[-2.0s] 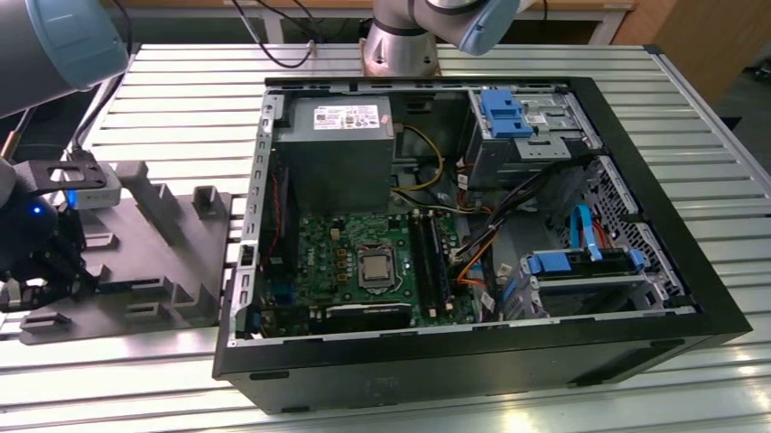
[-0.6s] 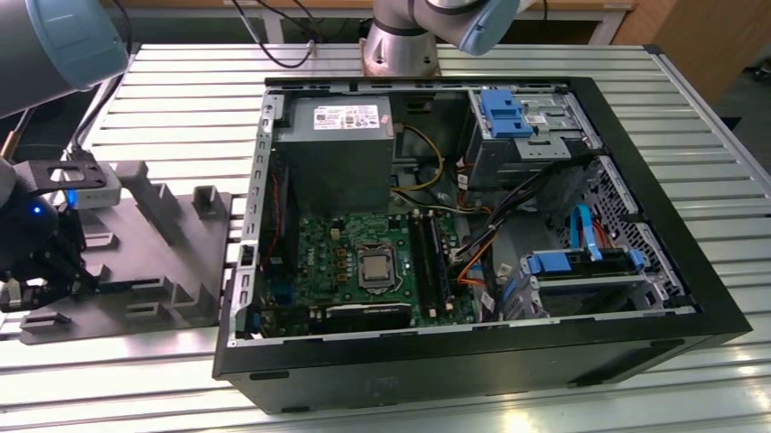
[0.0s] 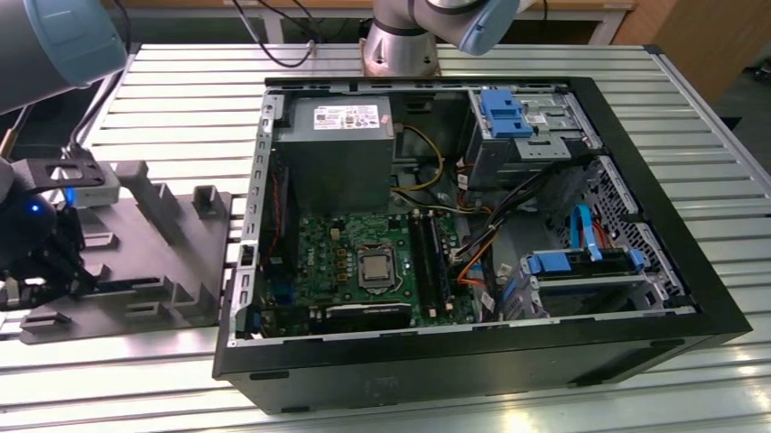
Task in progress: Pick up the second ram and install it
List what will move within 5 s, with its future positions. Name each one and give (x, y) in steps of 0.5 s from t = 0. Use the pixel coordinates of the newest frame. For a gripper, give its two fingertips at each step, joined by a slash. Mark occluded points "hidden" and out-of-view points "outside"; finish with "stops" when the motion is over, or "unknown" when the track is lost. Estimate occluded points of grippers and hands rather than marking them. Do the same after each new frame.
RAM stick: (100, 286) (99, 286) (97, 285) (97, 284) (95, 283) (94, 281) (92, 281) (90, 279) (89, 278) stops
gripper: (84, 287)/(83, 288) (83, 285)/(82, 287) (81, 285)/(81, 286) (79, 283)/(79, 284) (78, 282)/(77, 283) (77, 281)/(76, 282) (75, 280)/(75, 281) (73, 278)/(73, 280) (71, 277)/(71, 278) stops

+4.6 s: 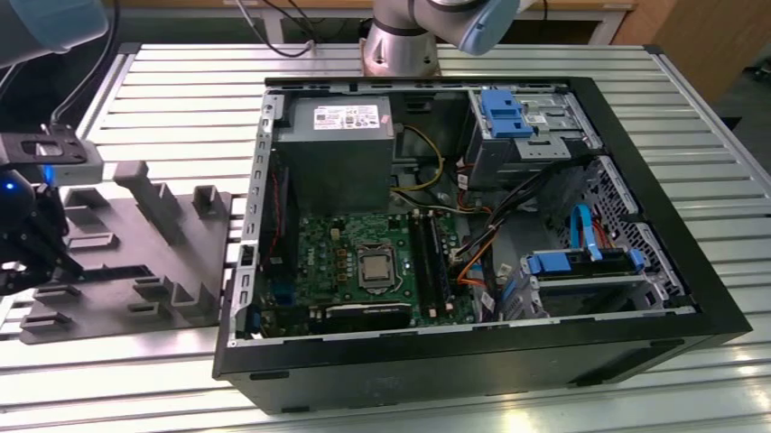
RAM stick: (87, 275) (85, 274) (84, 273) (82, 271) (81, 269) (79, 268) (78, 266) (76, 265) (74, 263) stops
gripper: (68, 275)/(68, 276) (66, 273)/(66, 274) (64, 271)/(63, 272) (62, 269)/(61, 271) (59, 268)/(59, 269) (57, 266)/(57, 267) (55, 265)/(55, 266) (53, 263)/(53, 264) (51, 262)/(51, 263) stops

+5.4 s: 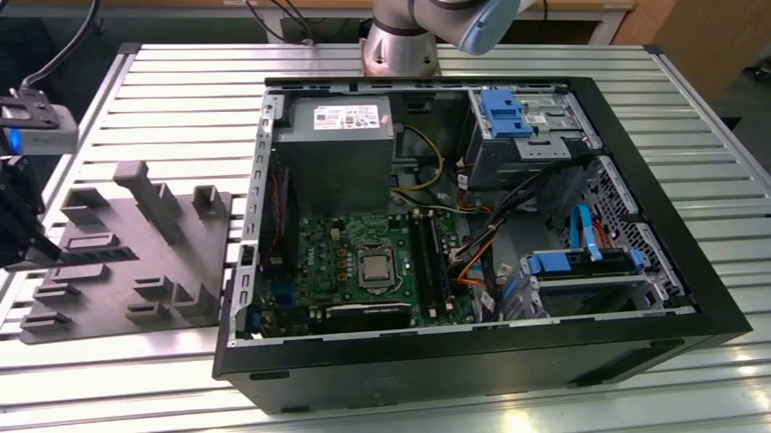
RAM stick: (70, 259) (68, 257) (66, 255) (64, 253) (62, 251) (61, 250) (58, 248) (57, 247) (55, 245) stops
gripper: (45, 257)/(45, 258) (43, 255)/(42, 256) (41, 254)/(40, 255) (38, 252)/(38, 253) (36, 250)/(35, 251) (33, 248)/(33, 249) (31, 246)/(31, 247) (29, 244)/(28, 246) (27, 243)/(26, 244) (24, 241)/(24, 242) (22, 239)/(21, 240)

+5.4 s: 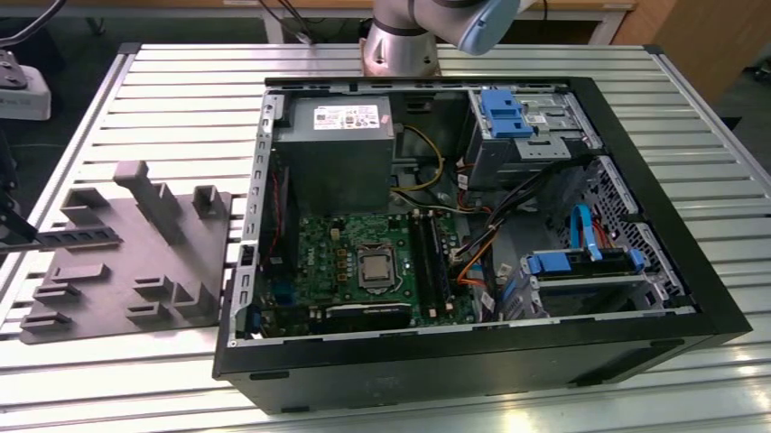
RAM stick: (49, 239) (47, 237) (45, 235) (44, 234) (42, 232) (39, 230) (37, 229) (35, 227) (33, 225) stops
gripper: (20, 237)/(19, 239) (18, 236)/(17, 237) (15, 234)/(15, 235) (13, 232)/(12, 233) (10, 230)/(10, 231) (8, 228)/(8, 230) (6, 227)/(5, 228) (3, 225)/(2, 226) (0, 222)/outside outside outside

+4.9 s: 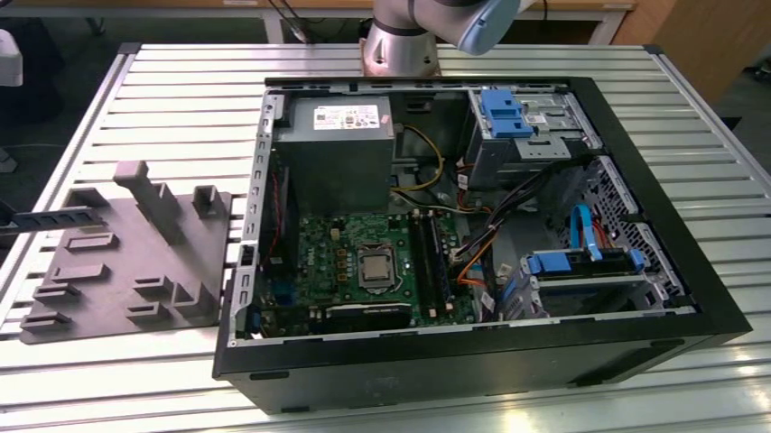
RAM stick: (29, 221) (27, 219) (24, 218) (22, 216) (20, 213) (17, 211) (15, 209) (12, 207) (10, 205) (7, 202) (5, 200)

